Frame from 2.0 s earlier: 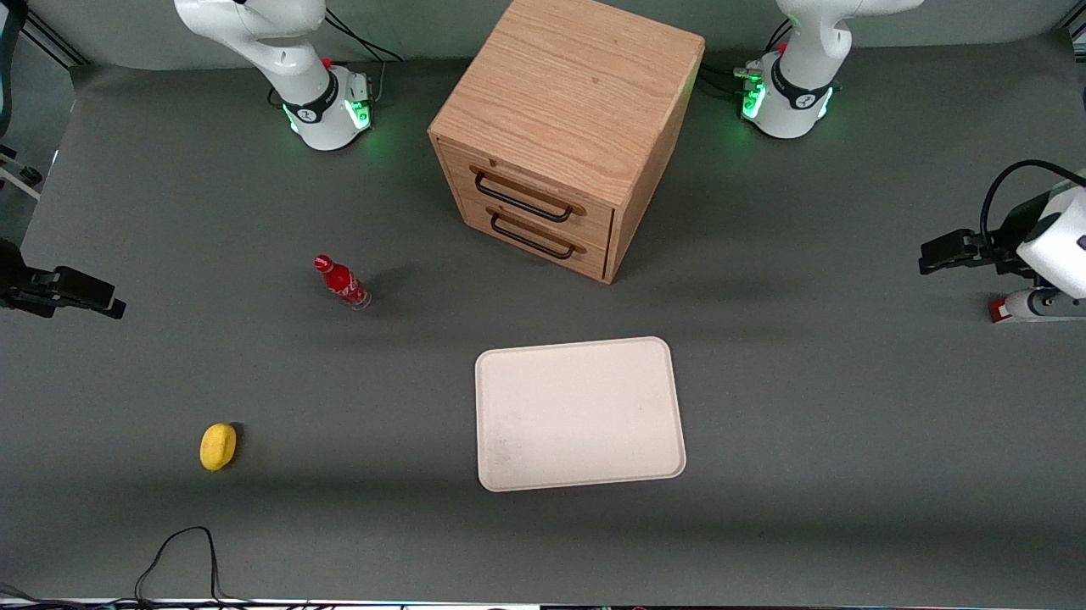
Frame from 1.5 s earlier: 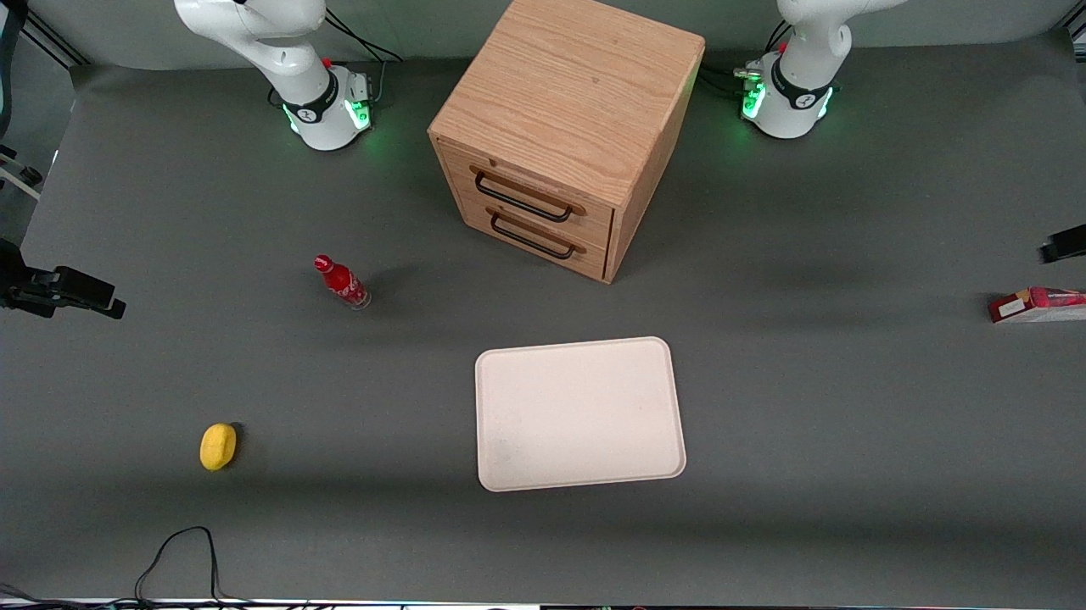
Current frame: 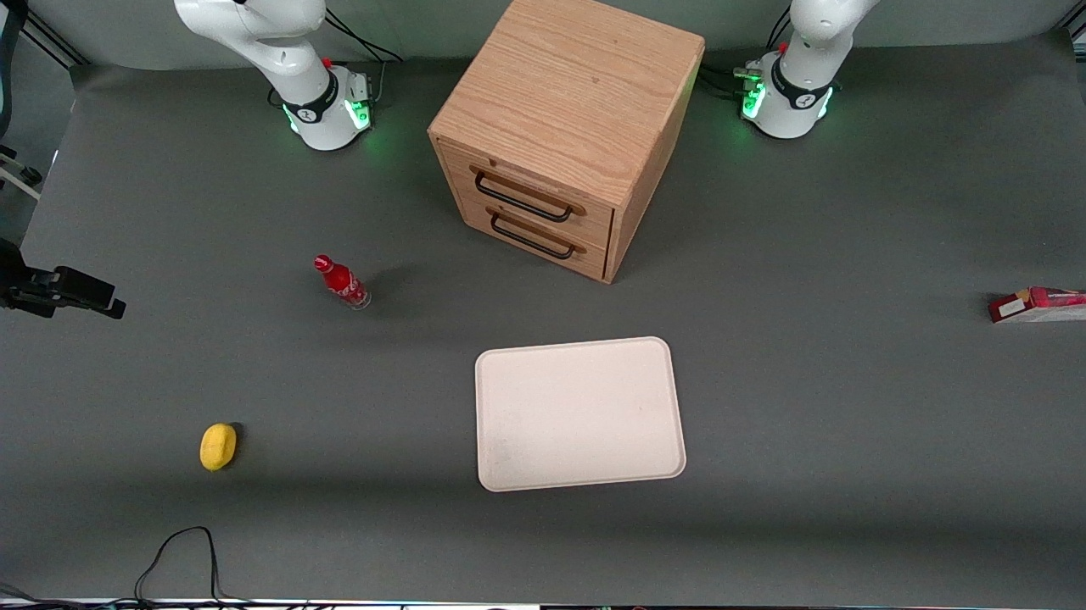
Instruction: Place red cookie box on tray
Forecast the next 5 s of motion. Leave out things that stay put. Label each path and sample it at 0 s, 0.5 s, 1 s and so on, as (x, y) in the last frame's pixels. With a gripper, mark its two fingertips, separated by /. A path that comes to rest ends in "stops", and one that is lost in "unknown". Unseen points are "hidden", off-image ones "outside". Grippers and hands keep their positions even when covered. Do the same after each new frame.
red cookie box: (1049, 305) (1049, 305) (1049, 305) (1049, 305) (1049, 305) (1049, 304) (1053, 303) hidden hidden hidden (1001, 356)
gripper: outside outside outside outside outside/(1084, 271) outside/(1080, 288) (1084, 302)/(1084, 301) outside outside outside (1005, 360)/(1006, 359)

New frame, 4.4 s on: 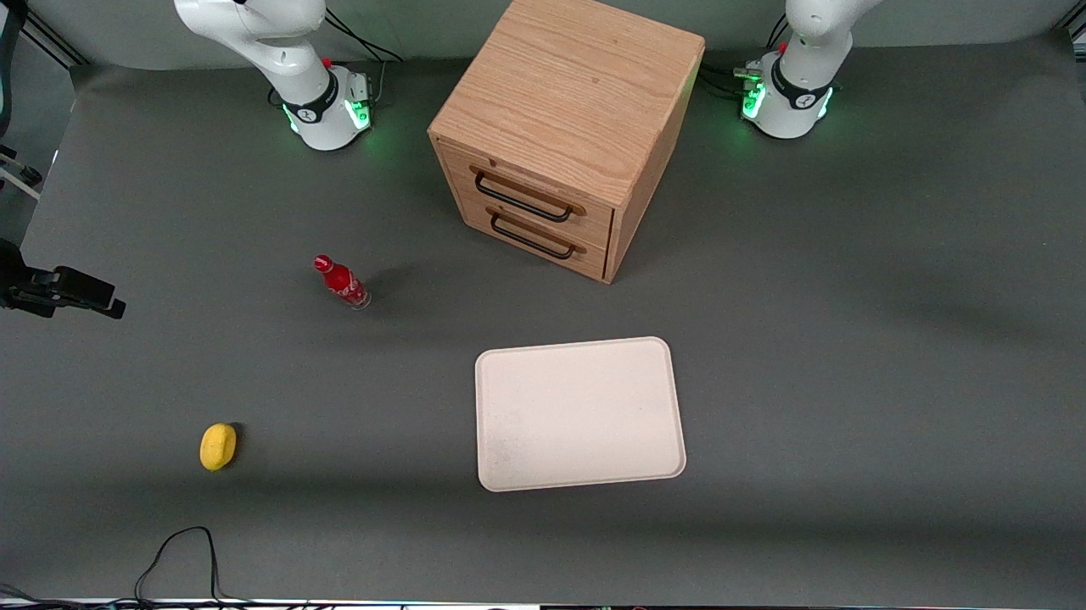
red cookie box: hidden (1015, 358) (870, 341) (756, 315) (708, 319) (688, 341) (673, 364) (665, 390) (661, 397) stops
gripper: outside (1038, 357)/(1039, 356) (853, 349)/(854, 348) (752, 317)/(754, 317) (682, 290)/(684, 290) (684, 321)/(686, 321) (665, 381)/(666, 381) (661, 395)/(663, 395) (653, 400)/(668, 399) (651, 396)/(703, 386) (729, 306)/(795, 287)

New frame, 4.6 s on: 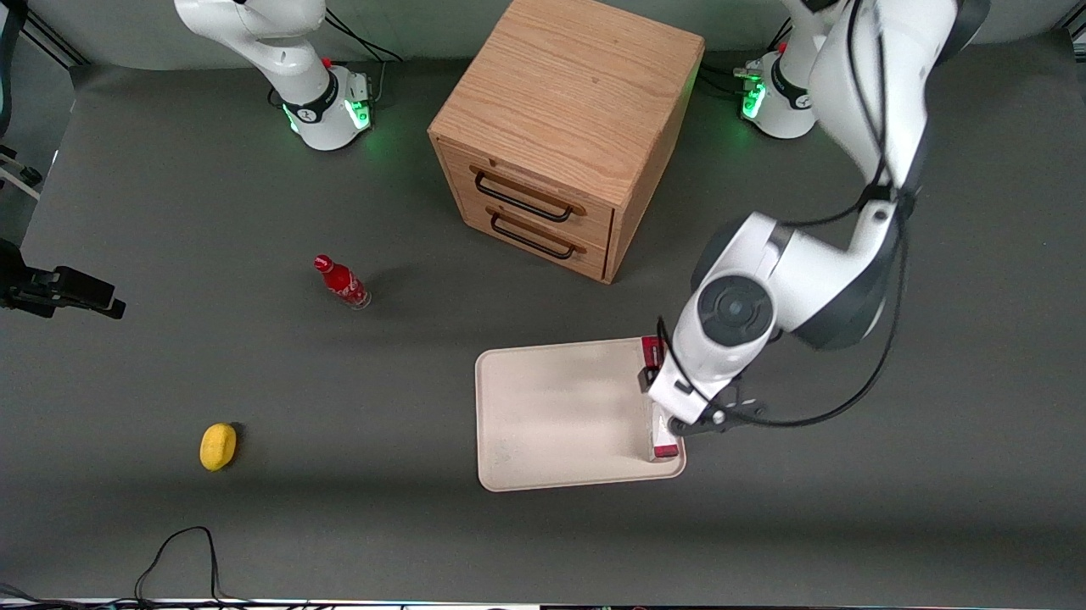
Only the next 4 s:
gripper: (659, 386)/(714, 375) (746, 303)/(812, 282) (861, 286)/(935, 280) (947, 268)/(1023, 269) (937, 290)/(1009, 291) (929, 294)/(999, 294) (924, 285)/(995, 285) (925, 280)/(996, 280) (916, 275)/(985, 276)

